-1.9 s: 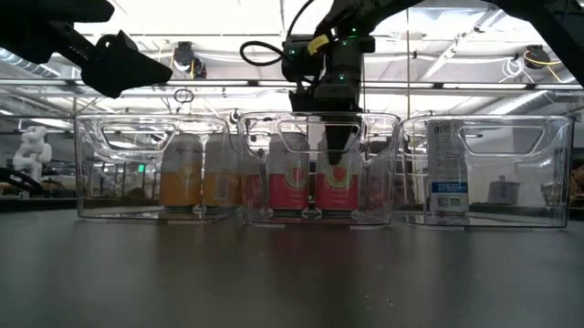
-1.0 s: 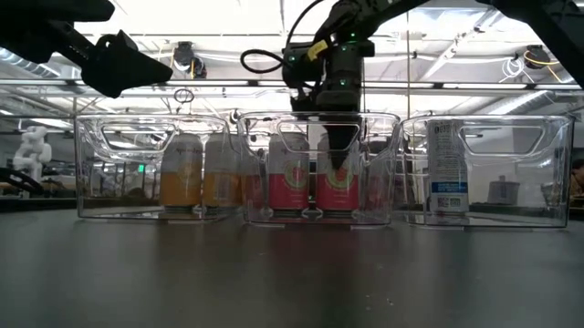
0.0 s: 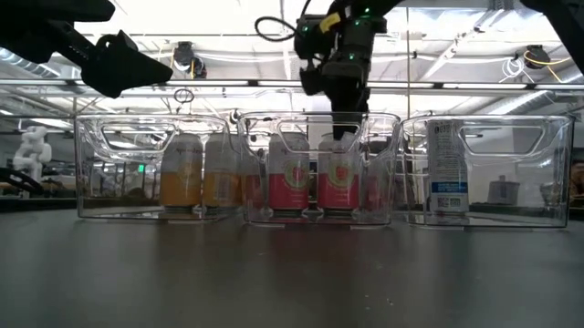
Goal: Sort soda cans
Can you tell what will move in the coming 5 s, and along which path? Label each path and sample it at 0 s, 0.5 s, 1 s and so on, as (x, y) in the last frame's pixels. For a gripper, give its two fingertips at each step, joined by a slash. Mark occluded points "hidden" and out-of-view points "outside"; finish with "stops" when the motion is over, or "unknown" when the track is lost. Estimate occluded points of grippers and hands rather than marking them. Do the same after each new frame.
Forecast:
left gripper: (172, 73)/(115, 8) (172, 73)/(115, 8) (172, 73)/(112, 8) (169, 72)/(102, 3) (166, 70)/(93, 0) (160, 67)/(76, 3) (160, 68)/(75, 4) (159, 70)/(76, 7) (159, 70)/(76, 8) (158, 76)/(76, 10) (156, 80)/(76, 13)
right gripper: (338, 140)/(335, 142) (368, 93)/(361, 80) (396, 33)/(401, 26) outside outside outside outside outside outside outside outside

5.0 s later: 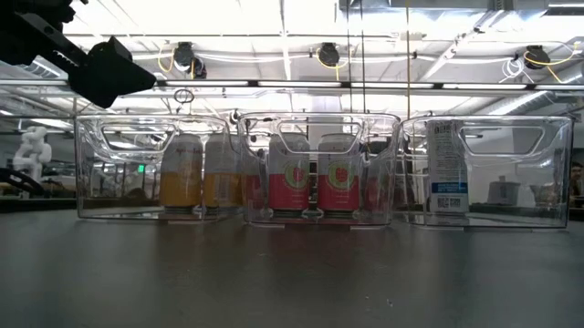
slim white and blue can: hidden hidden hidden (445, 20) (433, 50) (412, 100) (391, 150) (405, 168) (395, 168) stops
left gripper: (156, 80)/(76, 13) (156, 80)/(76, 13) (158, 79)/(77, 9) (160, 77)/(80, 4) (170, 76)/(102, 6) (183, 77)/(137, 12) (196, 77)/(172, 19) (196, 77)/(172, 17) (196, 74)/(174, 15) stops
right gripper: outside outside outside outside outside outside (394, 120)/(382, 122) (409, 146)/(395, 146) (409, 147)/(393, 147) (414, 140)/(398, 139) (413, 87)/(404, 73)

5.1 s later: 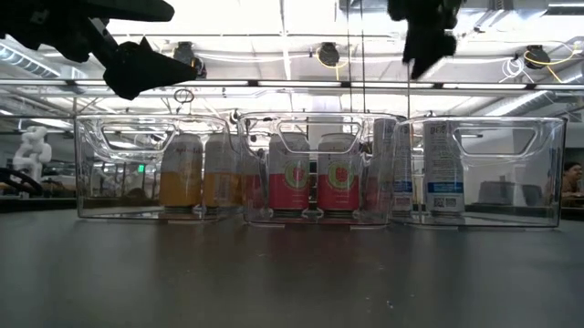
left gripper: (197, 72)/(174, 12) (197, 72)/(174, 11) (198, 71)/(176, 8) (197, 61)/(191, 35) (189, 51)/(186, 38) (175, 43)/(170, 34) (162, 41)/(156, 33) (164, 68)/(160, 62) (146, 82)/(143, 76) (154, 88)/(152, 82) (154, 89)/(152, 83)
right gripper: (412, 79)/(404, 63) (421, 29)/(426, 23) (424, 17)/(429, 12) (432, 10)/(431, 3) (438, 14)/(435, 7) (433, 43)/(431, 35) (431, 69)/(428, 61) (444, 71)/(443, 62) (445, 74)/(444, 65) stops

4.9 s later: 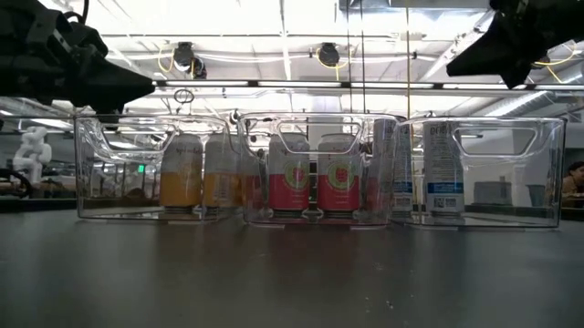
right gripper: (449, 76)/(447, 67) (431, 77)/(433, 68) (448, 93)/(452, 85) (458, 96)/(463, 87) stops

